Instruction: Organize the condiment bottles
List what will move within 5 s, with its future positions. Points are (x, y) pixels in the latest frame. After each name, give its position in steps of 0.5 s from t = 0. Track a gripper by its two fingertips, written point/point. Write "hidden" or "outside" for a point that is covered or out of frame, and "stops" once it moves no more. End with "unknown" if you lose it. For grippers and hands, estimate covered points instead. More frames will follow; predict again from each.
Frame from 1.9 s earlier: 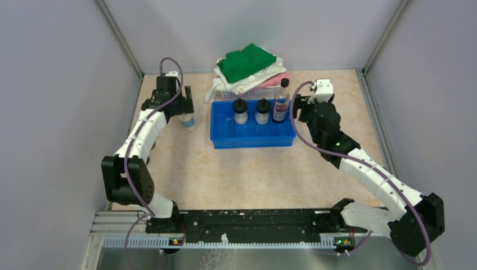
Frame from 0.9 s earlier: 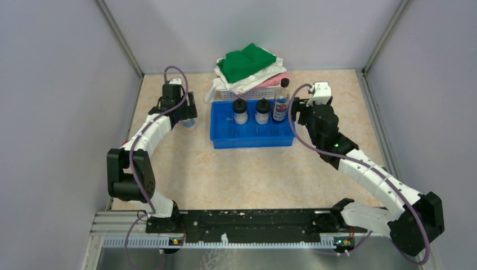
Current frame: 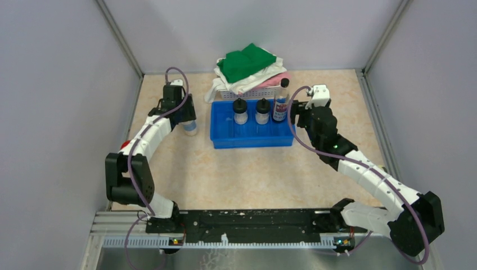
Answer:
silver-lidded shaker with blue label: (189, 121) (203, 105) (220, 105) (223, 106) stops
robot's left gripper: (180, 117)/(193, 115) (187, 97)/(202, 96) (215, 99)/(229, 101) (217, 99)/(231, 101) (217, 102)/(231, 104) (215, 103)/(230, 105) (202, 91)/(225, 93) (203, 122)/(224, 126) (212, 139)/(230, 143) (216, 143)/(236, 143) (193, 119)/(214, 115)
robot's right gripper: (291, 108)/(311, 106) (292, 108)/(312, 107) (297, 108)/(318, 107) (298, 108)/(319, 107) (296, 111)/(317, 110) (295, 111)/(316, 110) (293, 113)/(313, 112) (287, 129)/(305, 126) (284, 150)/(301, 147) (288, 151)/(306, 150) (288, 142)/(307, 142)

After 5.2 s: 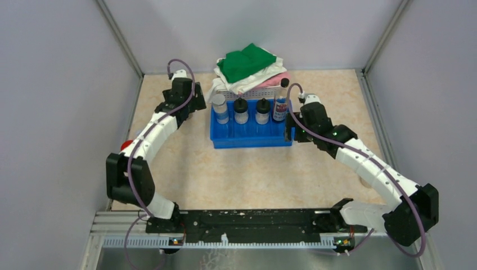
black-capped brown spice bottle: (183, 107) (183, 107) (183, 107) (183, 107) (198, 107) (213, 107) (235, 112) (258, 120) (260, 120) stops
robot's left gripper: (180, 107)/(200, 102) (175, 104)/(195, 99) (174, 104)/(193, 100) (171, 104)/(189, 99) (175, 104)/(188, 100) (183, 98)/(198, 96) (231, 105)/(247, 108) (252, 112)/(267, 116) (257, 111)/(271, 116) (257, 112)/(271, 117) (257, 116)/(272, 121)
robot's right gripper: (285, 133)/(304, 132) (288, 127)/(307, 126) (285, 128)/(304, 127) (284, 131)/(302, 130) (284, 131)/(302, 131) (285, 130)/(303, 130) (296, 125)/(316, 125) (303, 126)/(323, 127) (303, 128)/(324, 128) (302, 131)/(323, 131) (301, 132)/(322, 132)

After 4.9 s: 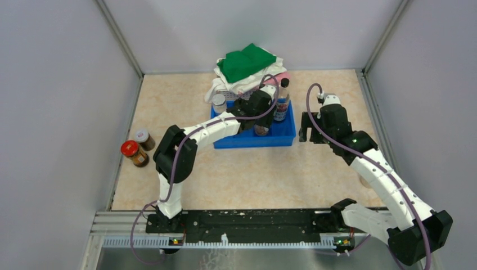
yellow-lidded pale spice bottle: (372, 177) (372, 177) (372, 177) (372, 177) hidden (372, 177) (372, 177) (372, 176) (365, 168) (330, 136) (313, 124)
robot's left gripper: (257, 115)/(271, 120) (256, 117)/(273, 123) (248, 106)/(269, 113) (248, 114)/(267, 122) (249, 116)/(268, 124) (248, 115)/(268, 123) (247, 115)/(266, 123) (243, 117)/(262, 125) (239, 116)/(259, 124) (229, 113)/(250, 120) (212, 114)/(233, 119)
robot's right gripper: (301, 132)/(322, 132) (300, 132)/(321, 132) (316, 122)/(343, 126) (342, 154)/(361, 173) (357, 165)/(371, 186) (365, 170)/(379, 190) (370, 171)/(382, 189) (379, 168)/(385, 176) (371, 159)/(379, 166) (329, 128)/(338, 132) (314, 107)/(325, 109)

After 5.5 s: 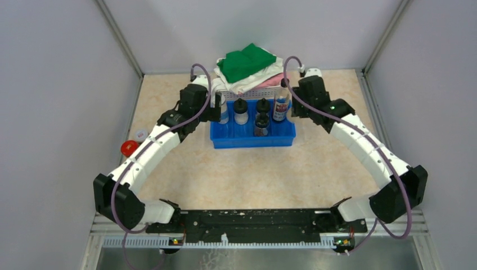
yellow-lidded pale spice bottle: (295, 112) (286, 121) (282, 127) stops
robot's left gripper: (195, 109)/(217, 111) (187, 107)/(211, 108) (187, 107)/(211, 108) (185, 107)/(209, 108) (150, 128)/(171, 116) (133, 158)/(144, 138) (129, 165)/(138, 147) (128, 158)/(138, 141) (124, 154)/(135, 138) stops
robot's right gripper: (295, 108)/(306, 108) (276, 121)/(286, 119) (278, 124)/(288, 122) (277, 119)/(298, 115) (283, 116)/(305, 112) (282, 122)/(304, 118) (281, 124)/(303, 120) (281, 130)/(303, 126) (281, 134)/(302, 130) (279, 138)/(300, 133) (280, 140)/(300, 135)

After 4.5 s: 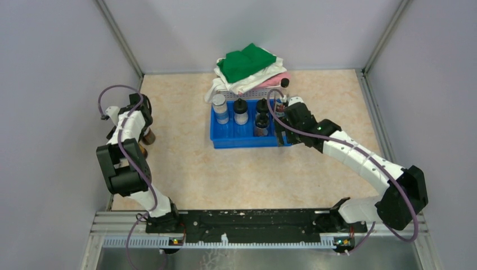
red-lidded sauce jar: (135, 148) (136, 146) (138, 142) (165, 135) (190, 129) (199, 124) (203, 87) (212, 92) (222, 111) (241, 122) (241, 123)
robot's left gripper: (123, 153)/(133, 138) (123, 152)/(133, 137) (126, 147)/(136, 135) (148, 138)/(160, 128) (190, 126)/(205, 122) (191, 117)/(207, 116) (192, 78)/(210, 78) (202, 85)/(218, 88) (217, 101)/(232, 106) (235, 112)/(249, 118) (237, 114)/(251, 121)

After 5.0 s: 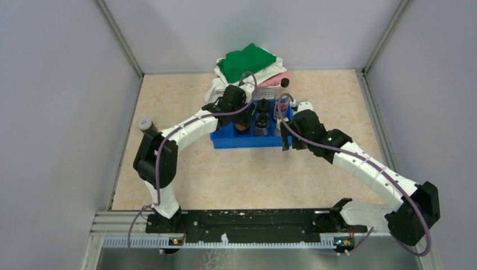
robot's left gripper: (237, 114)/(251, 120) (239, 117)/(253, 123) (237, 111)/(255, 119) (221, 98)/(242, 105) (200, 104)/(223, 107) (189, 106)/(213, 108) (184, 115)/(208, 115) (186, 117)/(209, 116) (187, 118)/(211, 117) (189, 120)/(212, 120) (191, 121)/(214, 122)
robot's right gripper: (284, 141)/(304, 138) (284, 144)/(304, 140) (283, 145)/(304, 141) (271, 133)/(289, 127) (241, 125)/(255, 116) (235, 123)/(249, 114) (236, 124)/(249, 116) (234, 124)/(248, 116) (235, 123)/(248, 115) (236, 123)/(246, 114) (246, 125)/(255, 115)

